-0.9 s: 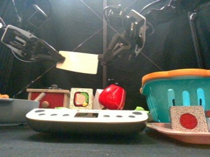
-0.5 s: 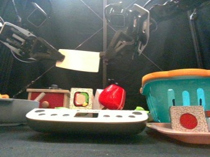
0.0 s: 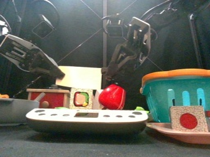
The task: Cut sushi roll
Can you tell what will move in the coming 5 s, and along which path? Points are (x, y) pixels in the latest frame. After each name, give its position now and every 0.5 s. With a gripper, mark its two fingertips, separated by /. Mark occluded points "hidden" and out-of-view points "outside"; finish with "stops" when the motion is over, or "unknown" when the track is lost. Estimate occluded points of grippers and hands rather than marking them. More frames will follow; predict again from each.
toy cleaver with cream blade: (81, 77) (81, 81) (82, 83) (80, 87) (78, 91) (78, 93) (77, 94) (77, 96) (77, 96) (78, 96) (82, 94)
red toy bell pepper: (112, 97) (112, 97) (113, 97) (113, 98) (114, 98) (115, 98) (116, 98) (116, 98) (116, 98) (118, 98) (121, 98)
left gripper: (64, 77)/(63, 74) (64, 80)/(62, 78) (64, 82)/(62, 80) (61, 88)/(61, 85) (60, 93)/(59, 90) (59, 95)/(59, 92) (59, 98)/(58, 95) (58, 100)/(58, 96) (59, 100)/(58, 96) (60, 99)/(59, 96) (63, 97)/(62, 94)
right gripper: (105, 76)/(108, 78) (105, 80)/(109, 82) (106, 80)/(109, 82) (104, 84)/(107, 86) (103, 87)/(106, 88) (103, 89)/(106, 90) (102, 90)/(106, 91) (102, 91)/(105, 92) (102, 91)/(105, 92) (104, 91)/(107, 92) (107, 91)/(110, 92)

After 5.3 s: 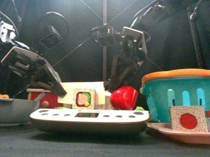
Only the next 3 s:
toy cleaver with cream blade: (84, 93) (89, 89) (92, 86) (93, 90) (93, 95) (92, 98) (91, 99)
red toy bell pepper: (124, 98) (129, 98) (130, 98) (134, 98) (140, 99) (155, 109) (155, 109)
left gripper: (65, 95)/(64, 92) (71, 89)/(70, 86) (74, 86)/(72, 84) (73, 90)/(72, 87) (72, 95)/(71, 92) (72, 98)/(71, 95) (71, 100)/(70, 97)
right gripper: (110, 90)/(113, 91) (116, 89)/(119, 90) (118, 85)/(122, 87) (120, 90)/(123, 91) (120, 96)/(124, 97) (120, 100)/(124, 101) (119, 100)/(122, 101)

